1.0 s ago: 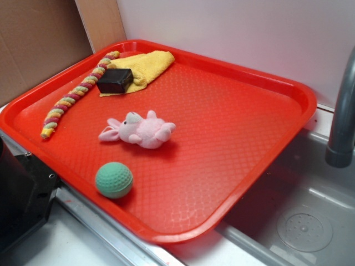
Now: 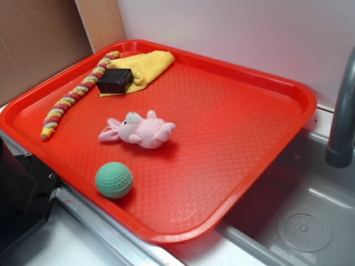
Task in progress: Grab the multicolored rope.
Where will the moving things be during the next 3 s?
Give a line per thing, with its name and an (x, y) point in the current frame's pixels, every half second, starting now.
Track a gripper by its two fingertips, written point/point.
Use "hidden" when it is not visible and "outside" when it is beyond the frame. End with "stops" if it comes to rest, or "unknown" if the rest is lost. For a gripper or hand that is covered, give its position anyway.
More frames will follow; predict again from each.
multicolored rope: (78, 92) (78, 92) (78, 92) (77, 91) (77, 90) (63, 78) (49, 66)
robot's right gripper: outside (4, 29)/(38, 28) (48, 64)/(80, 62) (64, 84)/(96, 88) (70, 90)/(96, 94) (73, 89)/(86, 92) (56, 47)/(69, 50)

